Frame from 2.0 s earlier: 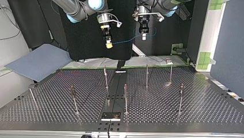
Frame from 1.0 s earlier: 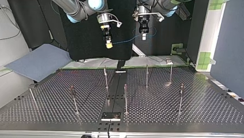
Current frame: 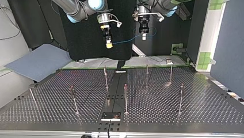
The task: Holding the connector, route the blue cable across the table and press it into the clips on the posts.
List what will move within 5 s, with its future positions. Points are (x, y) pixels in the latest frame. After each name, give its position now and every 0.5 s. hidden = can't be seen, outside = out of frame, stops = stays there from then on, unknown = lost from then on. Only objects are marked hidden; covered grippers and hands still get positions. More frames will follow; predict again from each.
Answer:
blue cable with connector: (139, 36) (139, 36) (139, 36) (139, 36) (139, 36) (138, 36) (139, 35) (141, 33) (143, 30) (149, 38) (155, 46)
robot's left gripper: (144, 39) (144, 39) (144, 39) (144, 39) (144, 40) (143, 39) (143, 39) (143, 39) (150, 35) (155, 44) (167, 49)
robot's right gripper: (110, 46) (110, 46) (110, 46) (110, 46) (110, 46) (110, 46) (111, 46) (111, 41) (114, 42) (117, 48) (120, 58)

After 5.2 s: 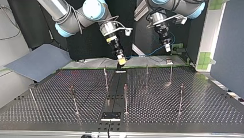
blue cable with connector: (157, 50) (164, 56) (172, 63) (175, 73) (177, 79) (178, 85) (179, 88) (180, 85) (179, 85) (177, 86) (176, 86)
robot's left gripper: (168, 51) (177, 58) (187, 68) (189, 77) (196, 83) (198, 91) (198, 92) (198, 88) (197, 87) (203, 96) (197, 101)
robot's right gripper: (123, 61) (129, 66) (134, 70) (141, 74) (146, 81) (148, 90) (149, 89) (153, 88) (148, 86) (145, 88) (143, 89)

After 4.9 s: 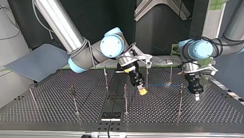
blue cable with connector: (176, 85) (176, 88) (175, 88) (174, 86) (174, 86) (173, 86) (174, 86) (174, 86) (174, 86) (173, 84) (172, 78)
robot's left gripper: (198, 100) (195, 100) (197, 94) (199, 89) (190, 79) (182, 78) (177, 87) (171, 94) (171, 94) (174, 90) (170, 83)
robot's right gripper: (143, 89) (141, 90) (141, 90) (140, 90) (138, 92) (137, 92) (137, 93) (138, 94) (138, 94) (137, 93) (140, 90)

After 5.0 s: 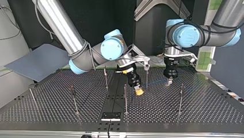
blue cable with connector: (172, 78) (170, 71) (167, 69) (167, 68) (166, 69) (166, 71) (166, 73) (167, 74) (167, 75) (166, 72) (165, 70)
robot's left gripper: (170, 83) (166, 74) (158, 68) (156, 66) (156, 68) (158, 72) (159, 76) (161, 83) (161, 79) (159, 73) (157, 68)
robot's right gripper: (140, 90) (138, 80) (135, 72) (134, 68) (131, 68) (129, 70) (126, 73) (123, 75) (123, 75) (121, 76) (120, 76)

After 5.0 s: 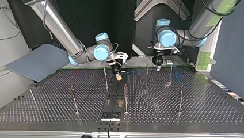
blue cable with connector: (165, 70) (165, 69) (164, 69) (164, 69) (163, 70) (163, 70) (163, 70) (162, 69) (160, 69) (158, 69) (156, 69)
robot's left gripper: (157, 68) (149, 61) (139, 63) (138, 68) (137, 73) (138, 77) stops
robot's right gripper: (120, 76) (119, 75) (118, 76) (117, 76) (116, 76) (116, 76) (116, 76) (115, 77) (113, 80) (112, 82) (109, 84)

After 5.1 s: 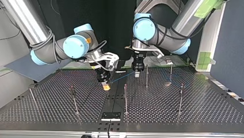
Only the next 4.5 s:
blue cable with connector: (156, 69) (154, 71) (153, 75) (152, 79) (152, 82) (151, 82) (150, 81) (149, 78) (147, 74) (147, 72)
robot's left gripper: (137, 76) (138, 79) (137, 88) (140, 95) (139, 101) (139, 100) (139, 98) (138, 91) (136, 81) (132, 72)
robot's right gripper: (108, 85) (104, 88) (104, 87) (102, 89) (98, 91) (96, 91) (96, 91) (93, 93) (86, 94) (85, 94)

